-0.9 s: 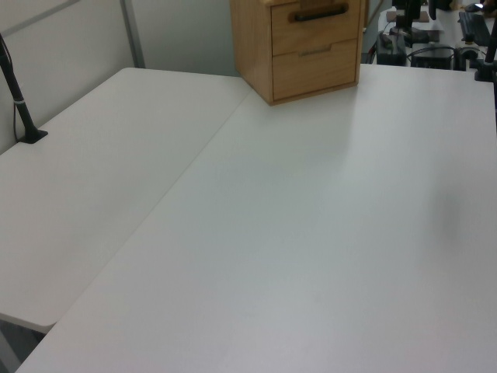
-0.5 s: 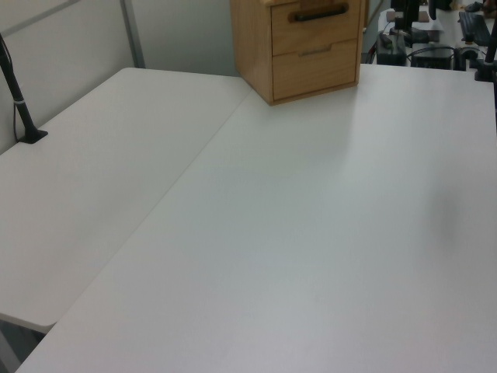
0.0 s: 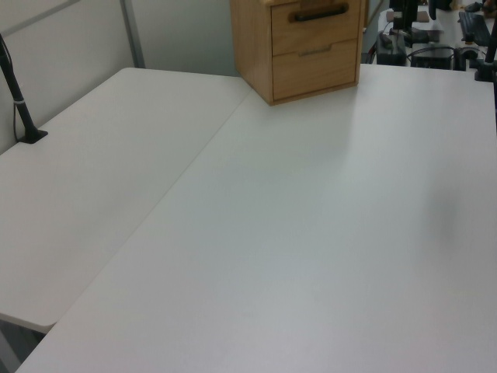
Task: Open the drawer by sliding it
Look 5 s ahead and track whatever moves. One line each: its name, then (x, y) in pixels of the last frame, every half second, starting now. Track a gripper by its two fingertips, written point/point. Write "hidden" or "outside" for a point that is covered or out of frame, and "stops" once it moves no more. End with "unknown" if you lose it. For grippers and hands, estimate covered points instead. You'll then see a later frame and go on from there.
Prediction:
wooden drawer with black handle: (315, 26) (315, 26) (315, 26) (315, 26) (315, 26) (315, 26) (315, 26) (318, 28) (326, 34) stops
gripper: (412, 20)/(400, 28) (392, 28)/(386, 41) (341, 10)/(345, 32) (312, 10)/(314, 36) (314, 9)/(315, 30) (317, 4)/(317, 23) (316, 14)/(317, 20) (321, 17)/(322, 23) (332, 20)/(332, 25) (348, 22)/(349, 24) (368, 45)/(367, 52)

